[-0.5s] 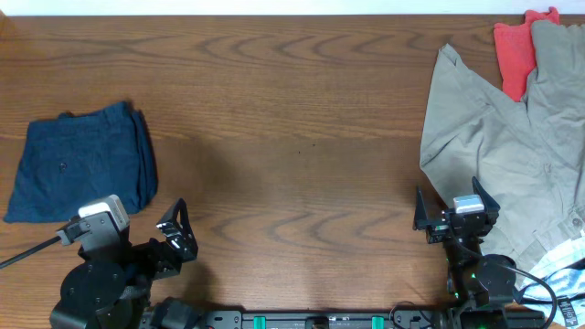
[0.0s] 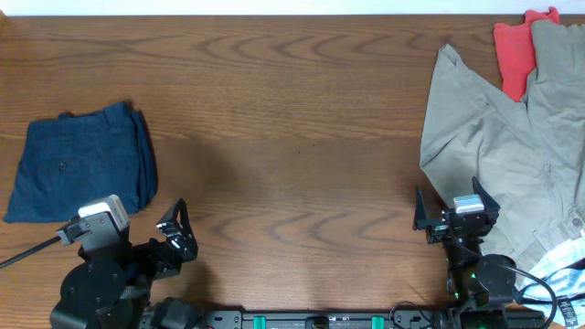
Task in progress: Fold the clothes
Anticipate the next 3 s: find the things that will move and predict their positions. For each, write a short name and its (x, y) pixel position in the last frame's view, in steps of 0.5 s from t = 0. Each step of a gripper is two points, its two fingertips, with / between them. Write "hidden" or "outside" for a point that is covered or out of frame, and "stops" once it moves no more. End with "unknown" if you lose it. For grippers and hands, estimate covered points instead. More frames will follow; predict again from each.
robot's left gripper: (129, 214)/(183, 201) (122, 223)/(172, 206) (126, 185)/(176, 173) (148, 189)/(196, 182) stops

